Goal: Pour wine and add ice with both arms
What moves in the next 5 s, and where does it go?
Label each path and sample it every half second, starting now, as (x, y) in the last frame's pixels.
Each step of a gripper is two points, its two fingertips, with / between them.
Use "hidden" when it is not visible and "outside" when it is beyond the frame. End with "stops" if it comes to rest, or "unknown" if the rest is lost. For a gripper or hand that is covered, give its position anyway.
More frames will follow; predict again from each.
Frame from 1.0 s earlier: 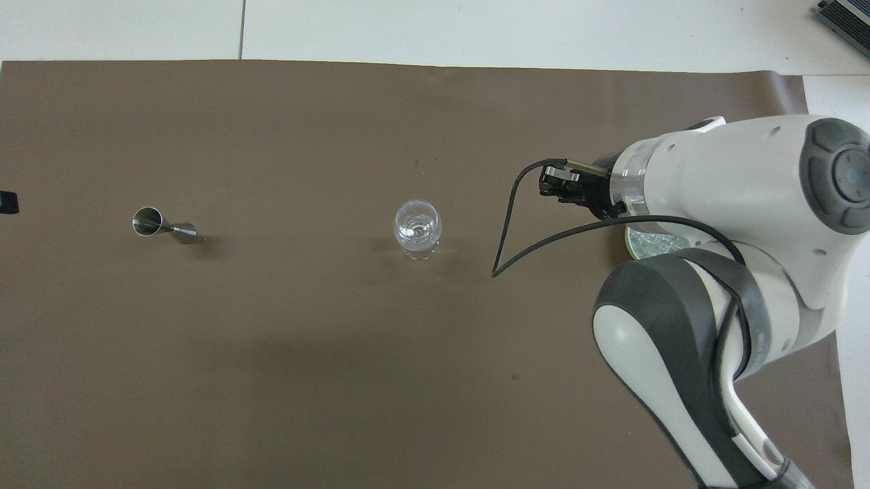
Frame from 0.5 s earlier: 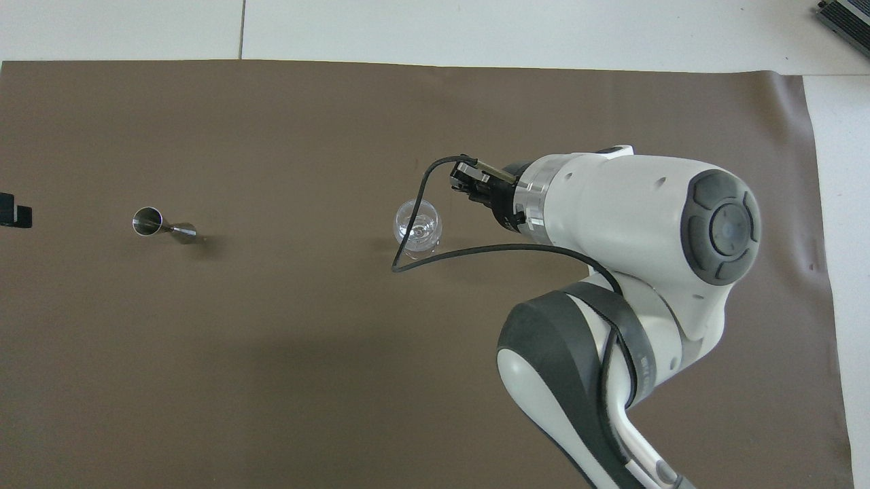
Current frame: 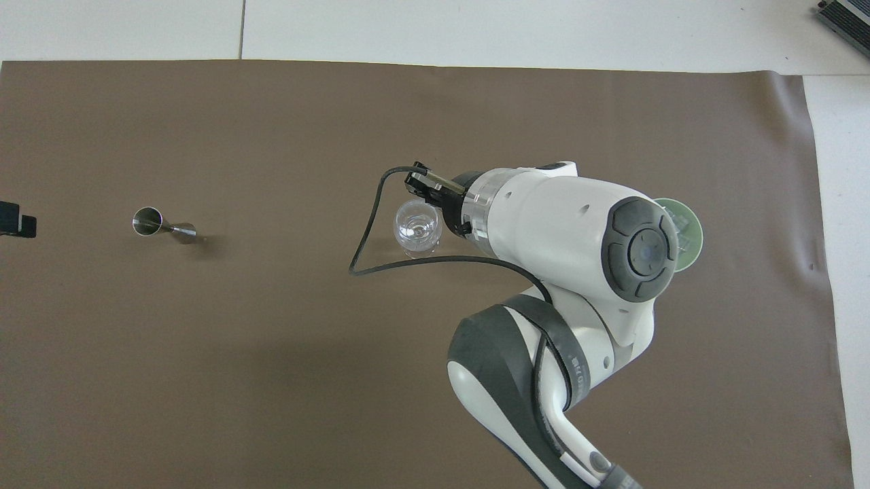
robot's left gripper: (26, 226)/outside (21, 228)/outside (41, 237)/outside (52, 247)/outside stops
robot's right gripper: (429, 194)/(416, 186) (422, 211)/(410, 204) (422, 219)/(409, 211) (420, 222)/(406, 214) (427, 226)/(399, 210) (452, 211)/(402, 180) (553, 186)/(498, 161) (625, 185)/(565, 162) (715, 192)/(650, 174) (762, 221)/(695, 208) (807, 234)/(735, 222)

